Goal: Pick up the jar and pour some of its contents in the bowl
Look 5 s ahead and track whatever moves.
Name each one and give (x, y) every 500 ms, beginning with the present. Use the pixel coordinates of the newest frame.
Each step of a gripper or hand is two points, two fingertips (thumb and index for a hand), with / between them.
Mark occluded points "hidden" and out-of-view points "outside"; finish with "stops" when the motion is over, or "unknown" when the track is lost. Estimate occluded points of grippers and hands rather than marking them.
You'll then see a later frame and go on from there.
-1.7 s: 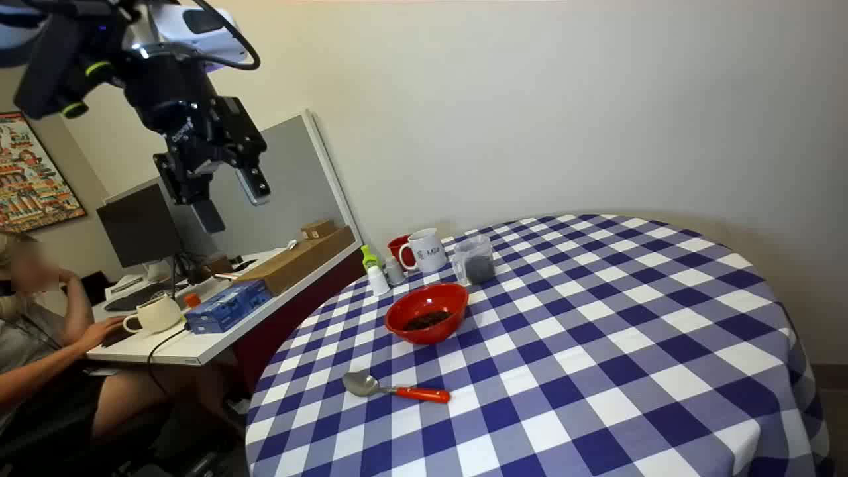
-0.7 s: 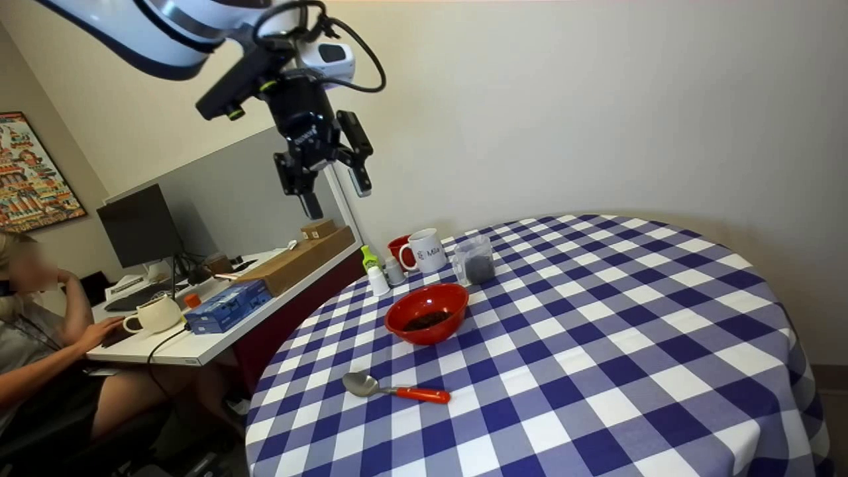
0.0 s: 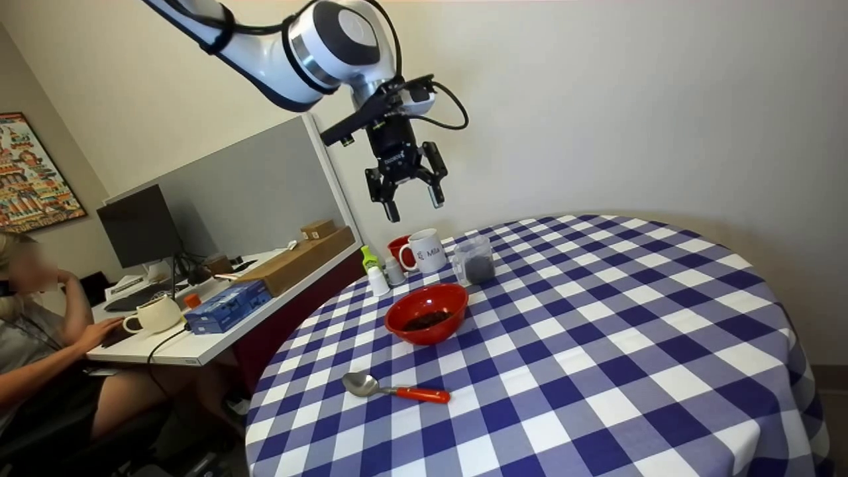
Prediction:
clear plastic jug with dark contents: (473, 261) (473, 261) (473, 261) (473, 261) (473, 261) (475, 254) (476, 227) (460, 220) (442, 246) (430, 266) (427, 269)
hand on the left: (54, 281)/(50, 272) (39, 285)/(34, 276) (24, 289)/(18, 281) (16, 291)/(9, 284) stops
gripper: (438, 208)/(398, 222) (455, 228)/(418, 238) (464, 245)/(429, 252) (475, 257)/(441, 263) (475, 267)/(457, 270) (471, 268)/(462, 270) (482, 229)/(472, 233) (474, 203)/(462, 209) (455, 236)/(444, 243) (440, 235)/(431, 244) (435, 235)/(429, 243)

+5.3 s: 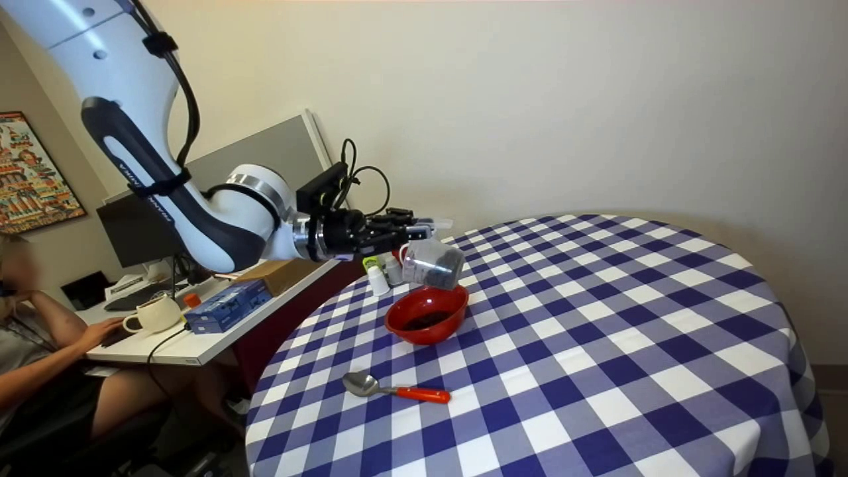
clear plastic jug with dark contents: (432, 260) (432, 257) (436, 251) (434, 245) (432, 242) (432, 241) (435, 245) (441, 256) (440, 249) (448, 213) (449, 223)
gripper: (434, 223)/(430, 231) (427, 222)/(426, 228) (426, 213)/(425, 218) (416, 212)/(416, 215) (411, 210)/(413, 212) (409, 208)/(411, 211) (415, 214)/(416, 218) (426, 224)/(426, 232) (432, 220)/(428, 230) (450, 180)/(441, 191) (458, 195)/(445, 204)

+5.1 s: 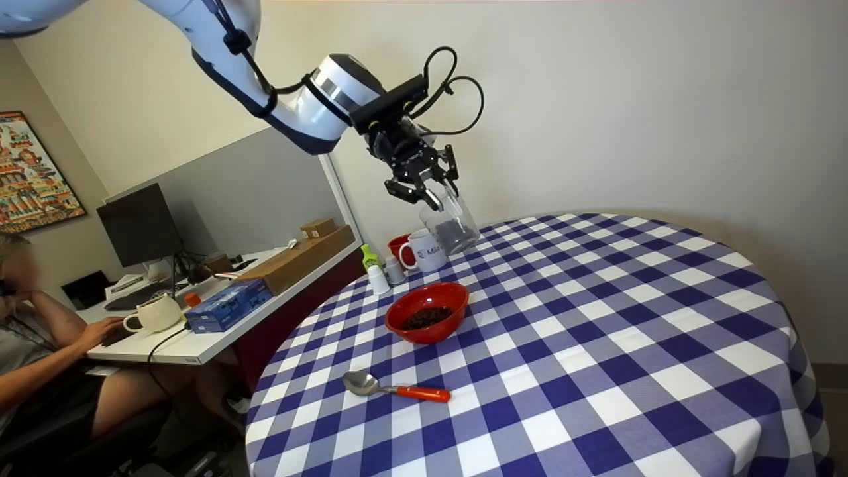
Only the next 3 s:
clear plastic jug with dark contents: (449, 224) (453, 236) (474, 235) (497, 252) (503, 270) stops
gripper: (458, 199)/(445, 208) (461, 227)/(447, 233) (481, 236)/(469, 240) (501, 255)/(488, 259) (510, 275)/(494, 281) (509, 266)/(469, 278) (461, 236)/(418, 246)

